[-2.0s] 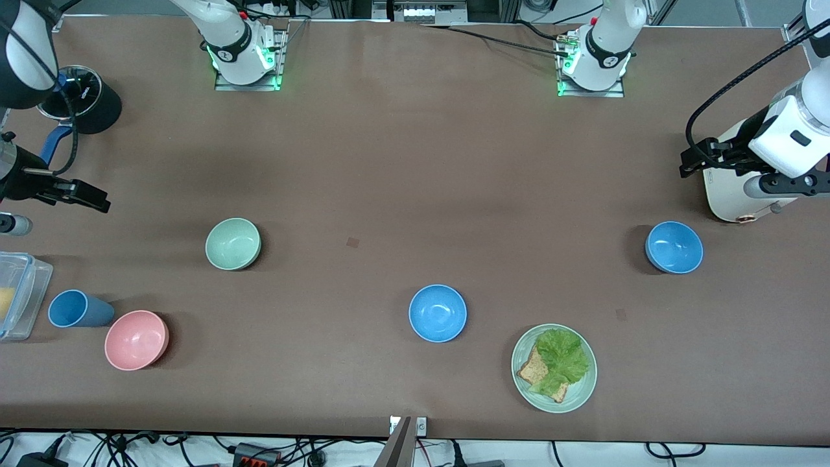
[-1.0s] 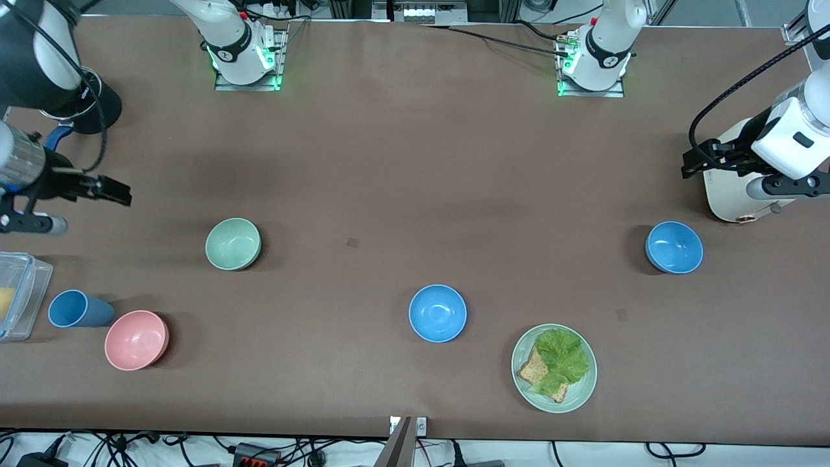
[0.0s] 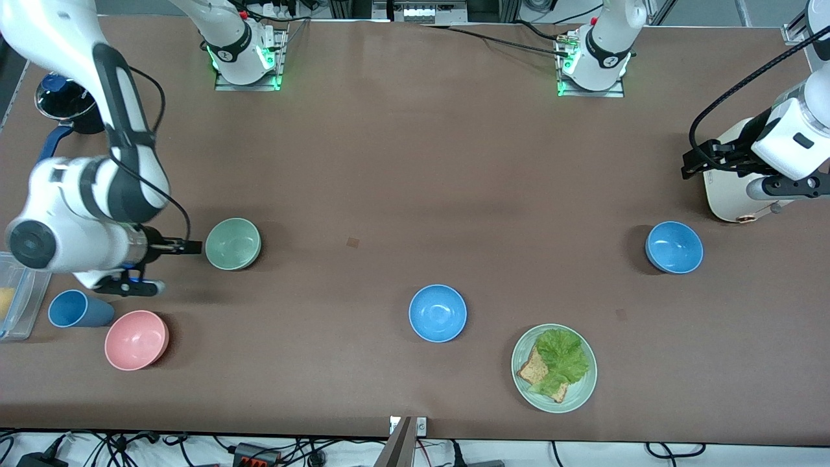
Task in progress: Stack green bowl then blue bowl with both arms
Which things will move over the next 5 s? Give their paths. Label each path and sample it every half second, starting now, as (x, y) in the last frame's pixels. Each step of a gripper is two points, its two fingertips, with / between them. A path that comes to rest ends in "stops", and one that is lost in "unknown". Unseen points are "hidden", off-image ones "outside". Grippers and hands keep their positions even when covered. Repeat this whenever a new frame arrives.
green bowl: (233, 244) (233, 244) (233, 244) (236, 244) (269, 244) (355, 219) (398, 208) (412, 205) stops
robot's left gripper: (685, 174)/(736, 173) (685, 175)/(736, 173) (685, 175)/(736, 173) (685, 175)/(736, 173) (685, 175)/(736, 173) (688, 175)/(738, 173) (694, 176)/(744, 173) (704, 190)/(748, 185) (707, 223)/(745, 219) (692, 248)/(729, 245) (703, 249)/(738, 248)
robot's right gripper: (160, 243)/(197, 246) (178, 246)/(213, 248) (189, 246)/(217, 248) (206, 244)/(219, 245) (241, 245)/(243, 245) (335, 219)/(337, 219) (389, 204)/(390, 204) (383, 203)/(390, 203) (339, 215)/(373, 216) (243, 241)/(287, 250) (145, 239)/(189, 254)

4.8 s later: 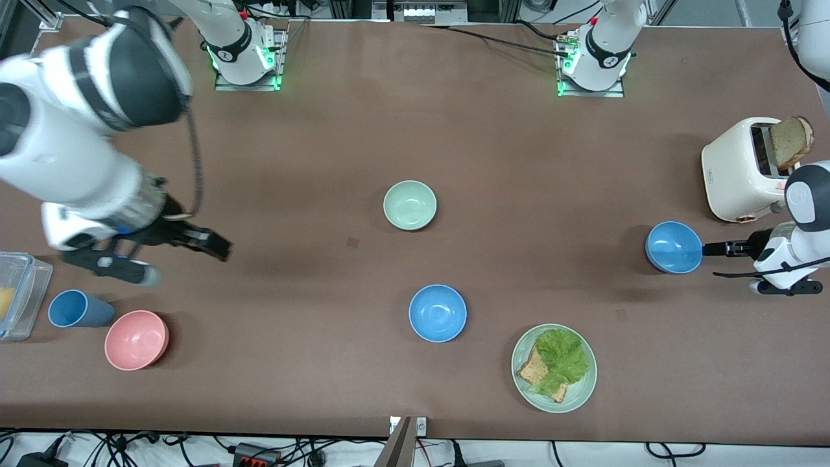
blue bowl: (674, 248) (674, 248) (674, 248) (674, 248) (672, 246) (664, 241) (655, 236) (606, 229) (526, 222) (450, 218) (425, 210)
robot's left gripper: (705, 251)/(741, 251) (688, 243)/(722, 243) (686, 234)/(718, 235) (682, 236)/(705, 237) (685, 238)/(693, 238) (686, 241)/(688, 241) (677, 239)/(678, 239) (638, 227)/(639, 227) (547, 211)/(549, 210) (465, 199)/(467, 198) (438, 191)/(439, 189)
robot's right gripper: (180, 242)/(224, 256) (67, 233)/(115, 246) (13, 228)/(62, 236) (15, 212)/(66, 219) (27, 198)/(80, 203) (50, 193)/(100, 196) stops

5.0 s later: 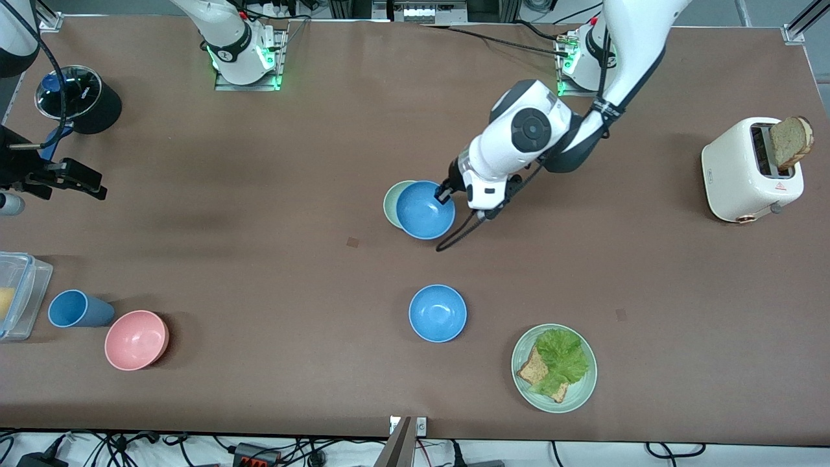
blue bowl: (425, 210) (414, 201) stops
robot's left gripper: (439, 191)/(440, 190) (428, 184)/(429, 183) (430, 184)/(430, 183) (426, 184)/(427, 183) (428, 186)/(428, 184) (429, 189)/(430, 188) (427, 187)/(428, 186) (425, 191)/(430, 185) (429, 196)/(436, 187) (462, 210)/(472, 201) (518, 230)/(533, 222)
robot's right gripper: (52, 195)/(102, 195) (60, 184)/(109, 183) (59, 172)/(110, 170) stops

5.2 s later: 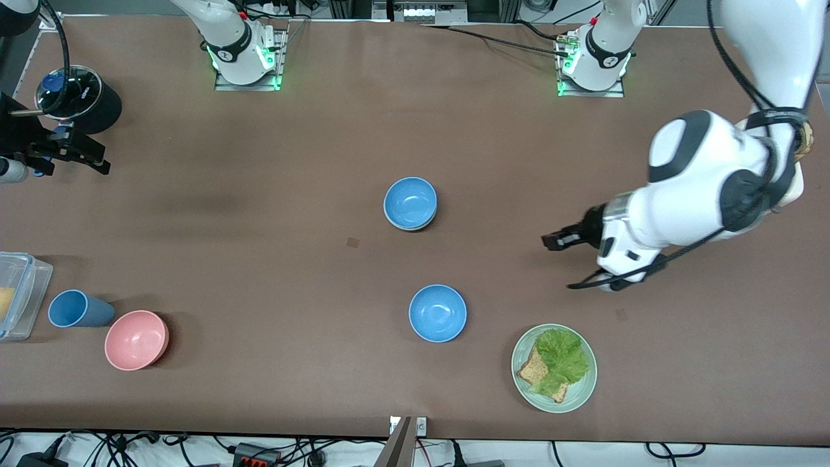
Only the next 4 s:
robot's left gripper: (546, 240)/(566, 232) (570, 245)/(609, 240) (645, 251)/(689, 249) (709, 218)/(758, 209) (689, 199)/(739, 193) (685, 186)/(736, 182) stops

